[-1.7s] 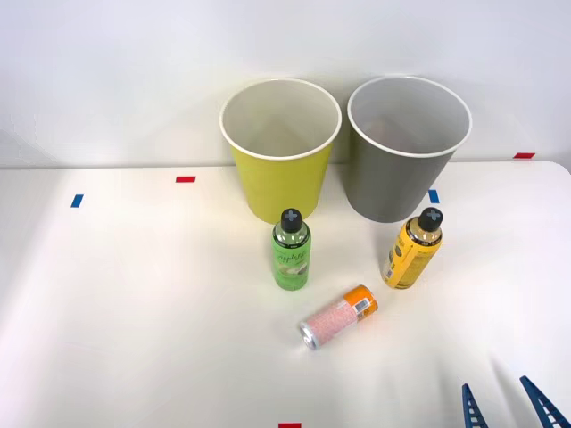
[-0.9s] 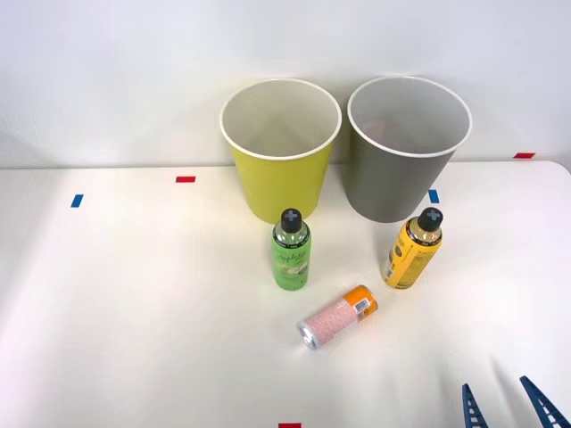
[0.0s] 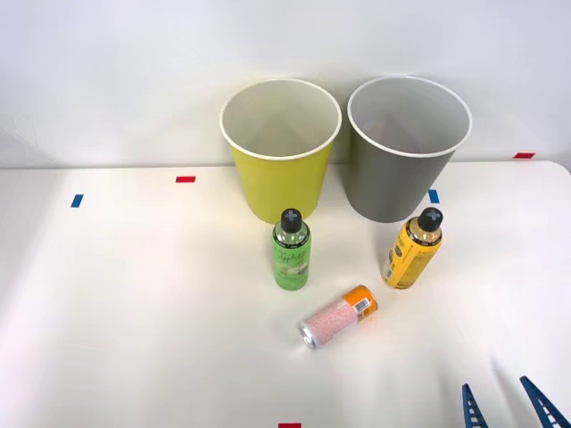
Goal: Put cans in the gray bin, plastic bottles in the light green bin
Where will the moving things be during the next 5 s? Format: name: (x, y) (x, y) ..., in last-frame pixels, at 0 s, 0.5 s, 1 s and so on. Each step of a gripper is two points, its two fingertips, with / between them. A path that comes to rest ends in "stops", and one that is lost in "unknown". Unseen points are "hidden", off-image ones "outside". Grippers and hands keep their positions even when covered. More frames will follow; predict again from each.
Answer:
robot's right gripper: (470, 389)/(522, 382) (470, 389)/(522, 382) (470, 389)/(522, 382) (442, 393)/(505, 383) (433, 354)/(496, 339) (426, 310)/(488, 303) (407, 273)/(465, 264) (390, 243)/(445, 236) (379, 229)/(433, 221) (391, 225)/(416, 221) (399, 225)/(414, 222)

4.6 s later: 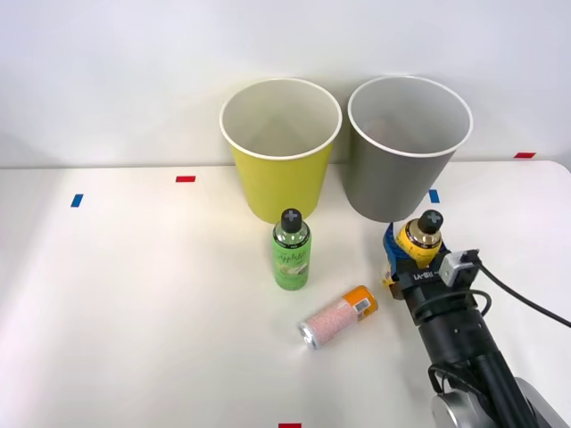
yellow plastic bottle: (411, 253) (418, 242) (425, 232) (424, 211) (396, 149) (367, 87) (322, 50) (304, 46) (296, 65) (270, 140) (279, 163)
robot's right gripper: (395, 224)/(413, 221) (402, 226)/(417, 223) (410, 223)/(426, 220) (415, 185)/(431, 183) (391, 115)/(407, 113) (355, 50)/(372, 52) (307, 12)/(324, 16) (287, 14)/(303, 16) (283, 14)/(310, 16) (270, 27)/(307, 26) (268, 17)/(306, 17)

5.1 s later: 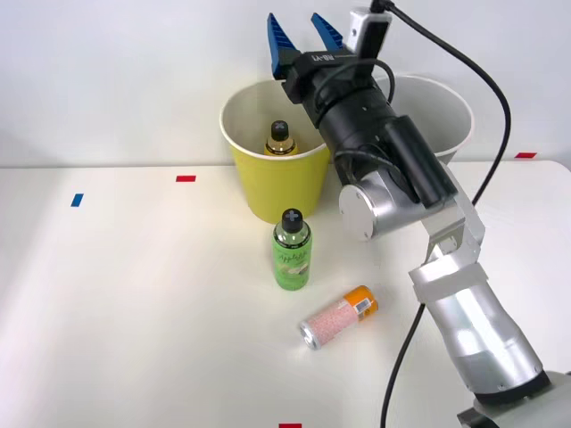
robot's right gripper: (273, 17)/(312, 17) (355, 64)/(392, 67) (444, 186)/(478, 187) (480, 260)/(515, 265) (489, 322)/(527, 328) (498, 342)/(540, 347) (490, 344)/(534, 348) (461, 354)/(501, 355) (446, 363)/(486, 359) (461, 378)/(502, 376) (456, 381)/(495, 380)

